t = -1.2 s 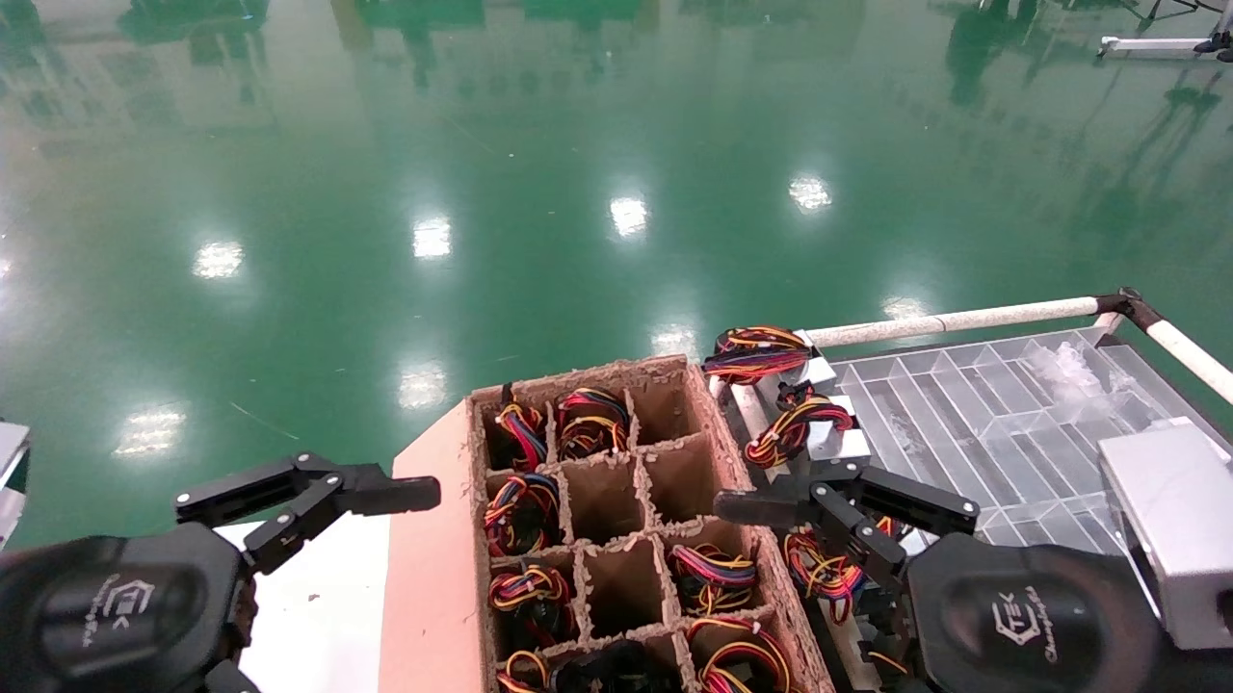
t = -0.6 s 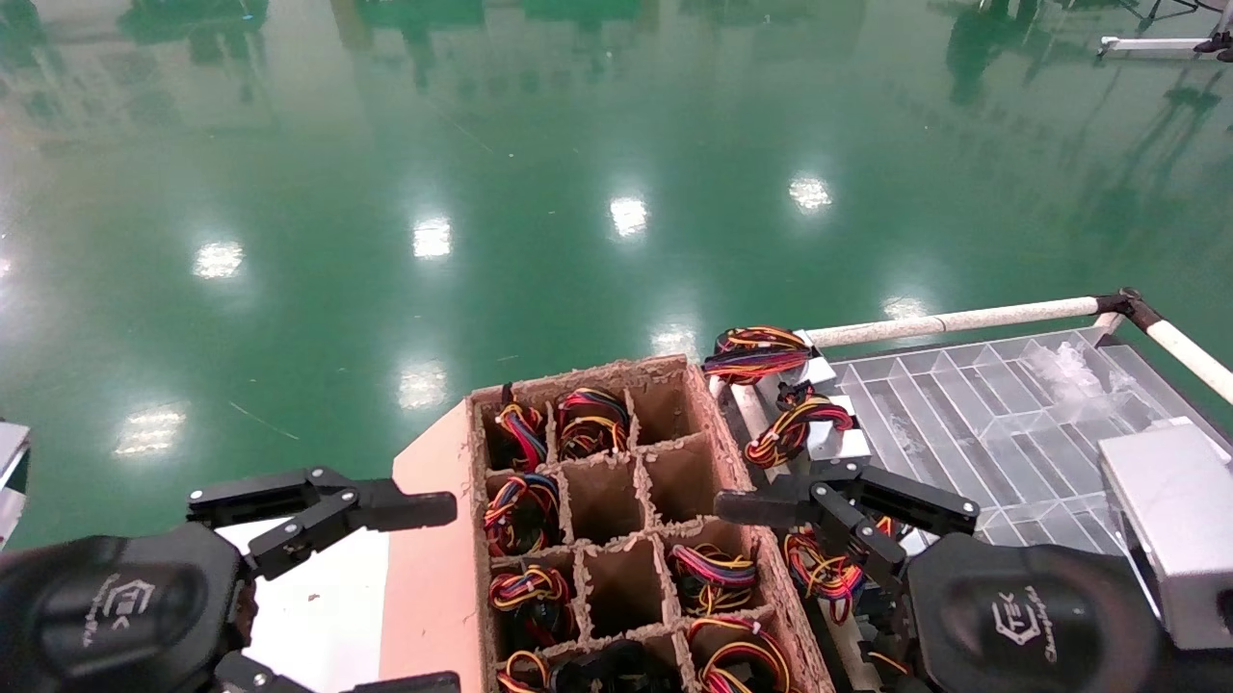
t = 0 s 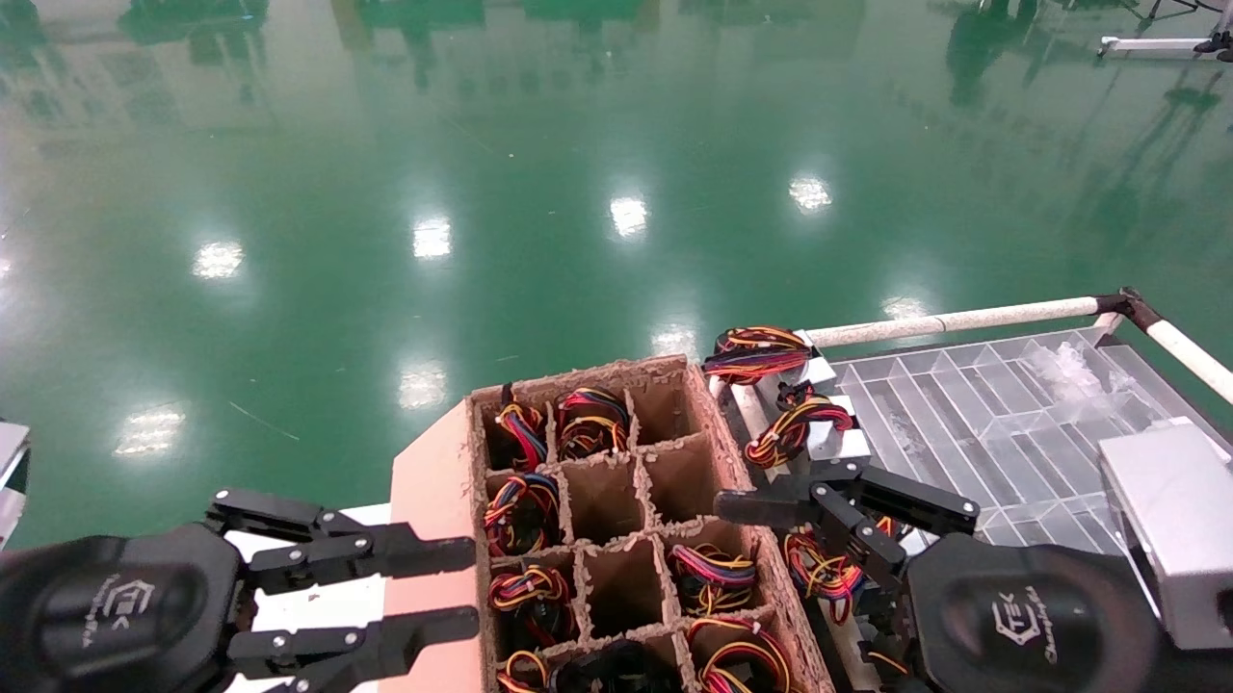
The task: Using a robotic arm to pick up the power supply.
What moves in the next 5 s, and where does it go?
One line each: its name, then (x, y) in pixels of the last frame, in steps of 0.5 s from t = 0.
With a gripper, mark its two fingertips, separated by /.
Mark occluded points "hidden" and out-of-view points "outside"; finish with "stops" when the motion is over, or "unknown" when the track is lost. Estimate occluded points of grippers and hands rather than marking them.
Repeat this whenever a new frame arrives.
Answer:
grey power supply with coloured cables: (713, 591) (713, 591) (713, 591) (713, 591) (713, 591) (713, 591) (712, 589) (709, 577) (704, 505) (718, 321) (831, 251)
robot's left gripper: (468, 623)/(467, 542) (473, 589)/(473, 570) (473, 585)/(473, 574) (472, 595)/(472, 565) (465, 633)/(465, 534) (443, 685)/(445, 502) outside/(436, 491) stops
robot's right gripper: outside/(727, 551) outside/(727, 551) outside/(733, 541) (730, 619)/(746, 506) (721, 587)/(725, 494) (716, 587)/(712, 513) (718, 572)/(714, 535) (720, 536)/(719, 525) (711, 404)/(711, 399) (747, 186)/(748, 180) (869, 112)/(870, 107)

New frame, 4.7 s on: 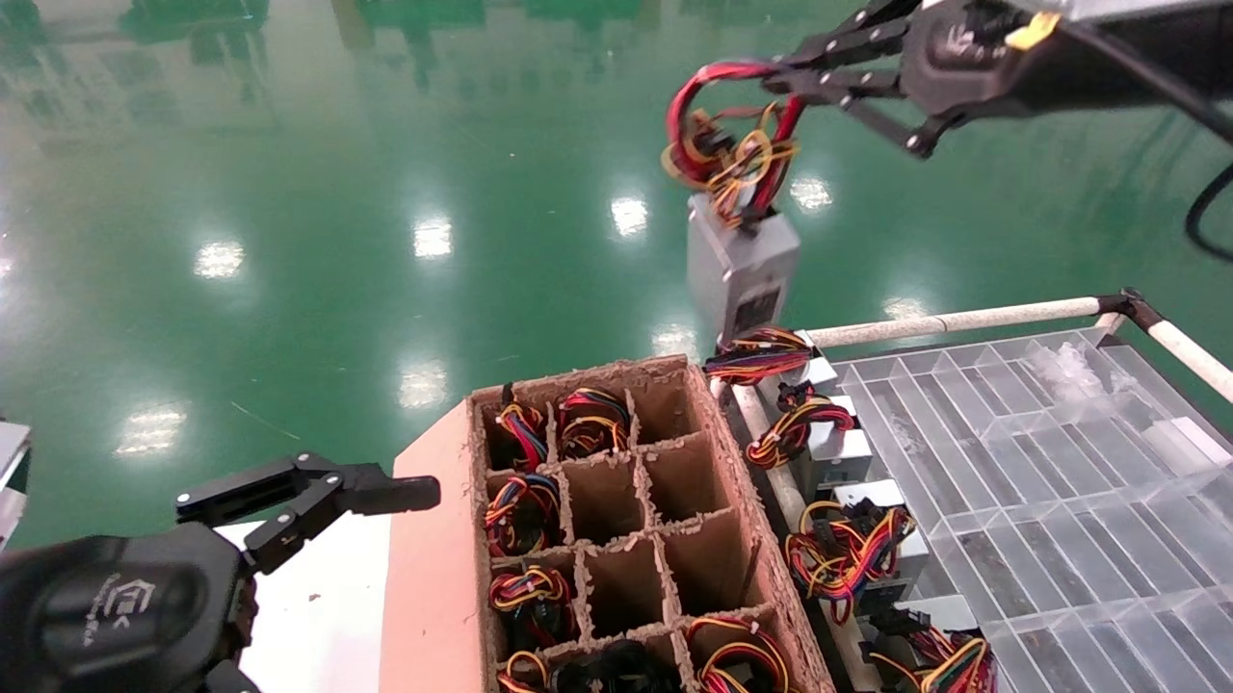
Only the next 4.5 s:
grey power supply with coloured cables: (740, 227) (892, 268) (932, 246) (867, 320) (850, 343) (869, 354) (862, 361) (859, 364) stops
robot's right gripper: (789, 127)/(791, 121) (916, 120)/(918, 115) (952, 152)/(955, 148) (887, 214)/(888, 210) (866, 251)/(867, 247) (888, 264)/(890, 260) (884, 281)/(886, 278) (883, 282)/(890, 271) (880, 284)/(903, 253) (839, 291)/(881, 243)

